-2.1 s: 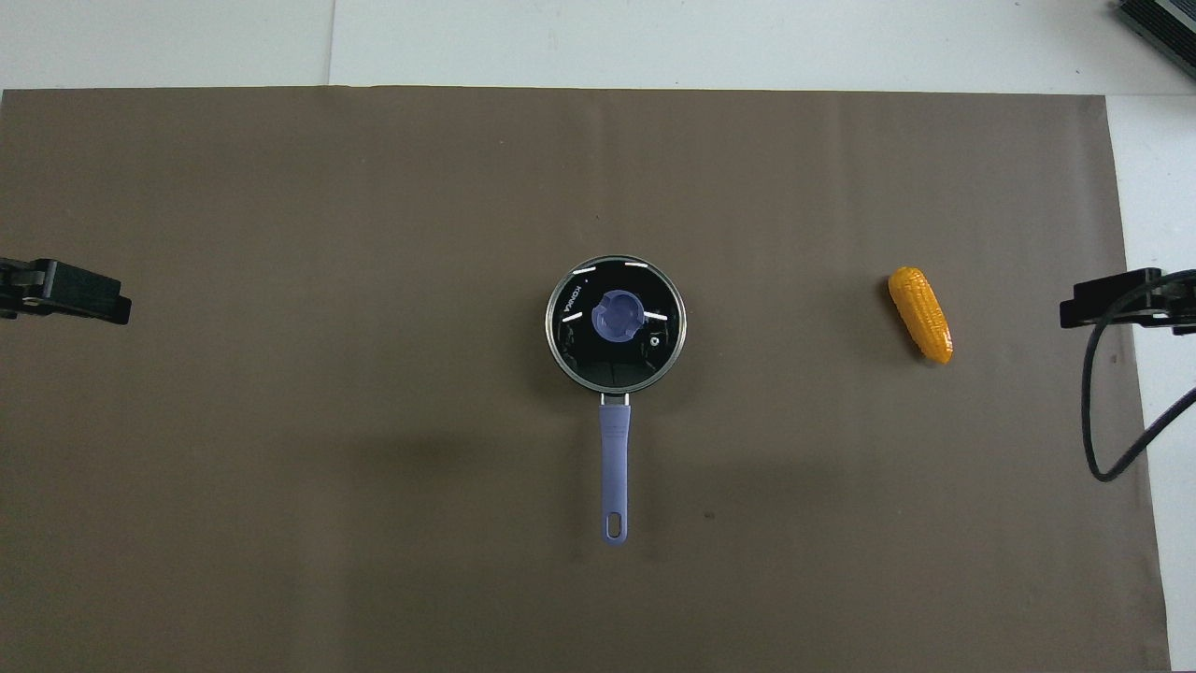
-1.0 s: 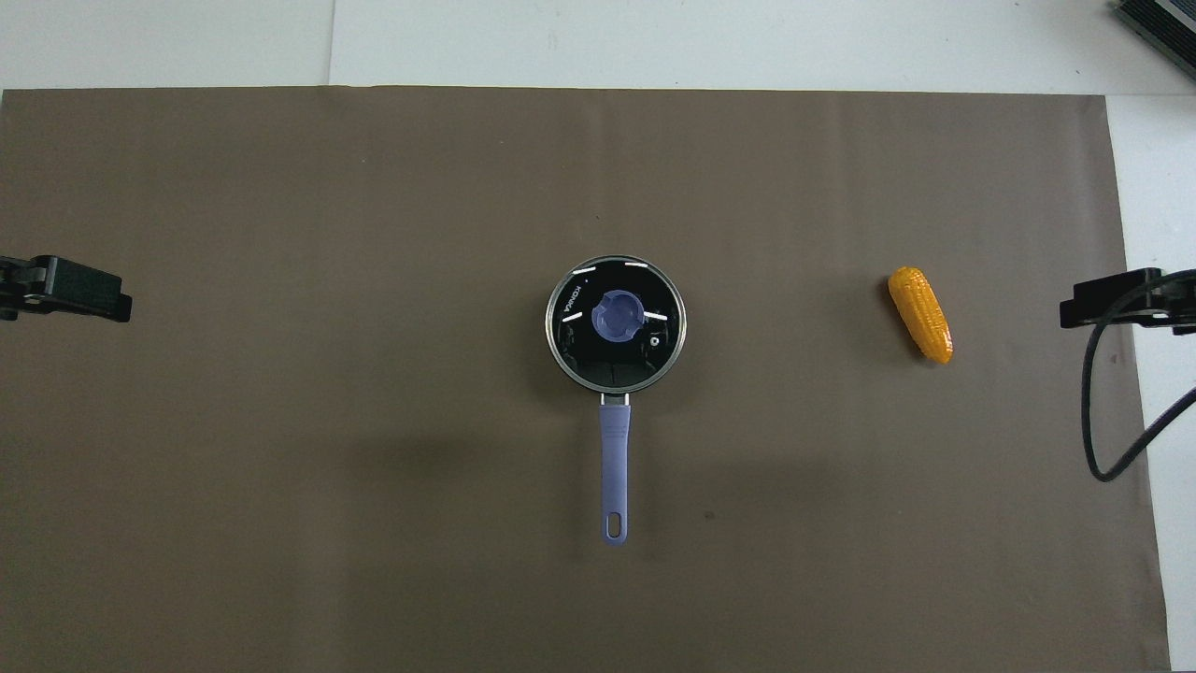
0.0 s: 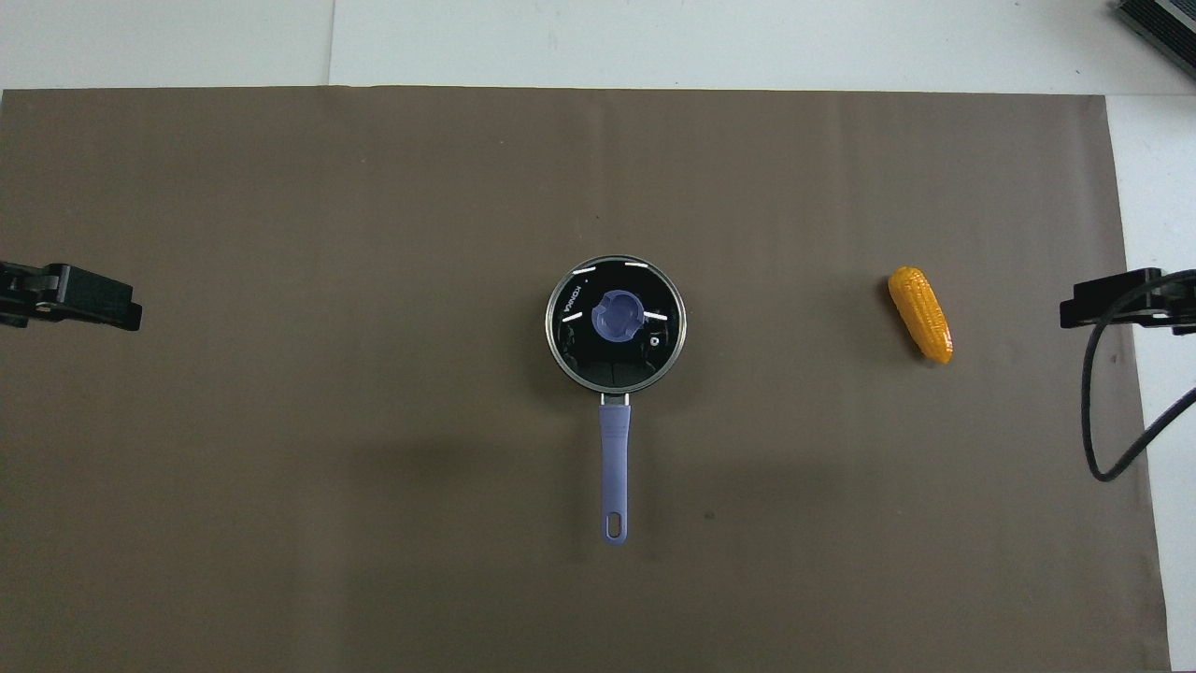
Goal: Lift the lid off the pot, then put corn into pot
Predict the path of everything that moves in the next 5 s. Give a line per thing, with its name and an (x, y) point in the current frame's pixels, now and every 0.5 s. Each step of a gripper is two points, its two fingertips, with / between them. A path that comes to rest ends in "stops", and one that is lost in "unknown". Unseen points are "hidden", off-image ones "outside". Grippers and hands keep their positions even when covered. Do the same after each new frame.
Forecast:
robot's left gripper: (126, 316)/(18, 314) (203, 321)/(97, 312) (335, 316)/(236, 311) (427, 309)/(335, 309) (523, 316)/(441, 320) (601, 333)/(524, 338) (625, 319)/(549, 327) (643, 312)/(572, 322) (646, 308)/(575, 319) (639, 311)/(584, 320) (636, 311)/(587, 319)
robot's right gripper: (1164, 322)/(1061, 315) (1164, 322)/(1061, 315) (1164, 322)/(1061, 315) (1164, 322)/(1061, 315) (1164, 322)/(1061, 315) (1164, 322)/(1061, 315) (1171, 322)/(1068, 315) (1174, 323)/(1071, 315) (1132, 317)/(1036, 312) (1041, 287)/(961, 289) (962, 270)/(898, 285)

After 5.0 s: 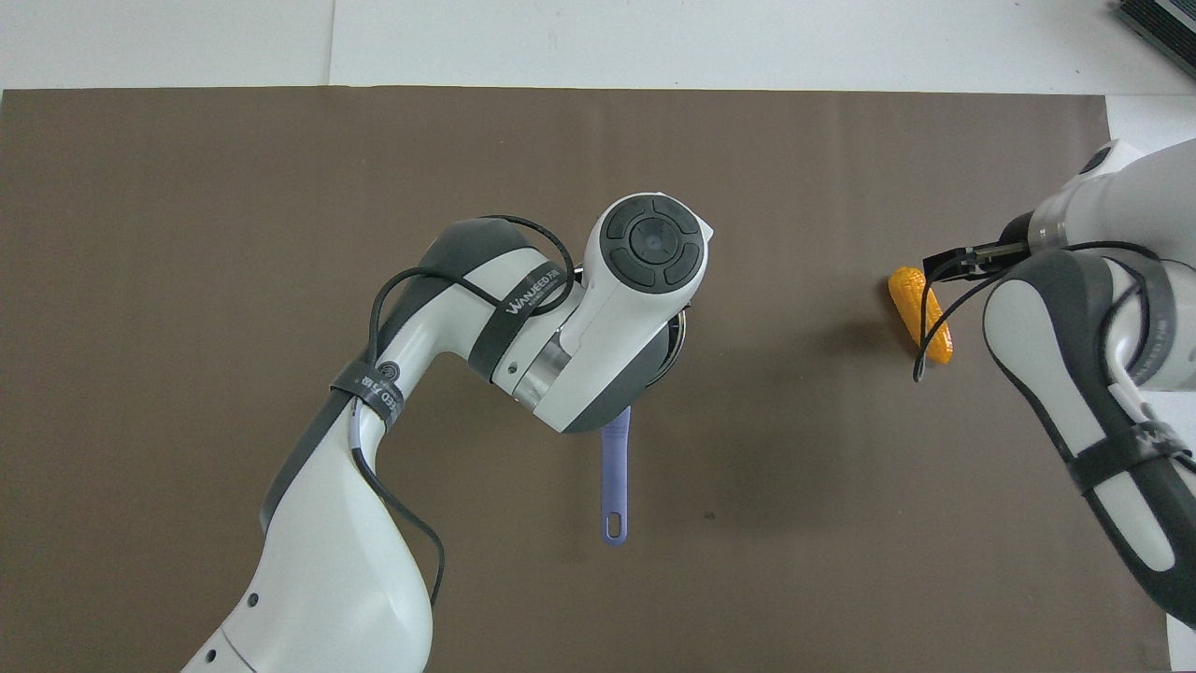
glass lid with blue knob: (615, 323) (612, 320) (563, 276) (468, 248) (394, 239) (281, 229) (190, 282) (171, 354) (165, 358) (177, 363) (209, 367)
yellow corn cob: (919, 314) (919, 314) (919, 314) (919, 314) (898, 303) (860, 285) (725, 295) (610, 323) (611, 322) (613, 327) (612, 333)
robot's left gripper: (636, 311)/(587, 319) (633, 300)/(583, 308) (585, 260)/(531, 274) (471, 225)/(410, 238) (350, 202)/(287, 212) (238, 215)/(173, 221) (200, 284)/(134, 291) (168, 343)/(106, 346) (172, 347)/(115, 351) (199, 352)/(148, 356) (230, 367)/(182, 370)
robot's right gripper: (965, 269)/(900, 283) (941, 279)/(883, 300) (934, 286)/(882, 308) (913, 296)/(889, 305) (897, 278)/(871, 283) (818, 267)/(787, 265) (721, 282)/(690, 277) (614, 312)/(585, 306) (627, 316)/(599, 310) stops

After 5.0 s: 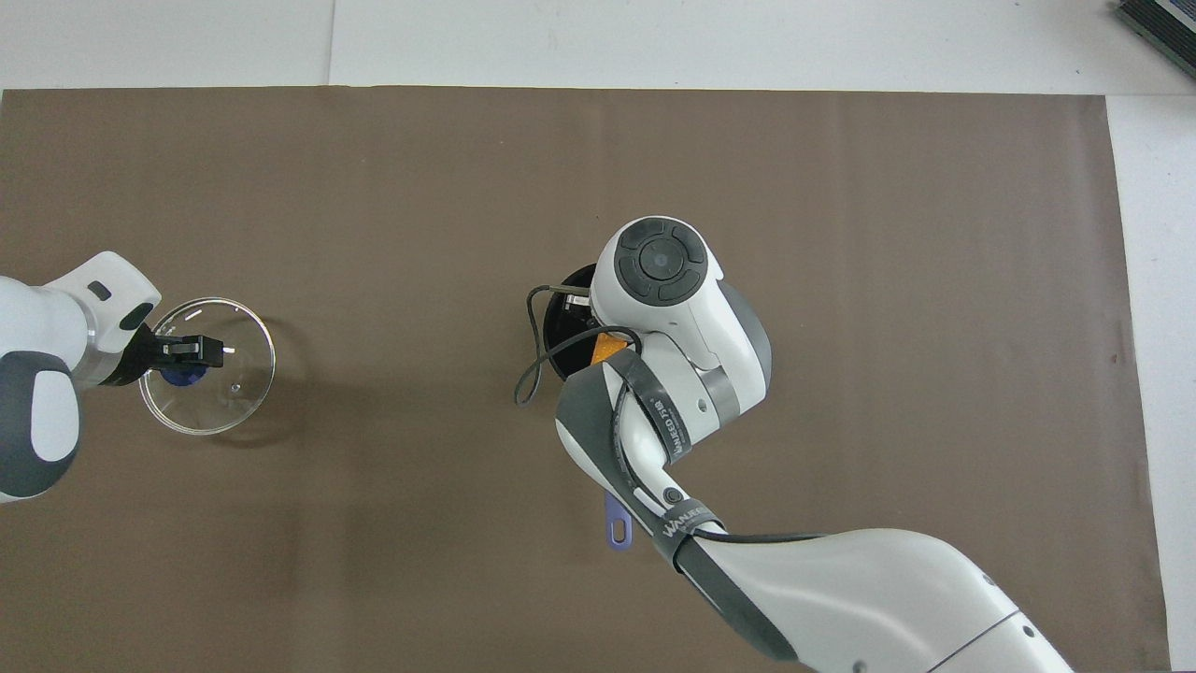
robot's left gripper: (229, 367)/(182, 370) (233, 359)/(162, 363) (198, 320)/(118, 322) (271, 313)/(192, 305) (215, 300)/(124, 291) (171, 293)/(71, 285) (145, 303)/(38, 294) (145, 310)/(38, 301) (135, 327)/(27, 318) stops
robot's right gripper: (627, 319)/(600, 313) (612, 316)/(585, 308) (633, 321)/(569, 304) (696, 268)/(626, 247) (836, 228)/(757, 209) (972, 250)/(880, 235) (1116, 299)/(1013, 285) (1122, 309)/(1021, 300) (1119, 313)/(1019, 304) (1161, 329)/(1055, 325) (1166, 306)/(1060, 305)

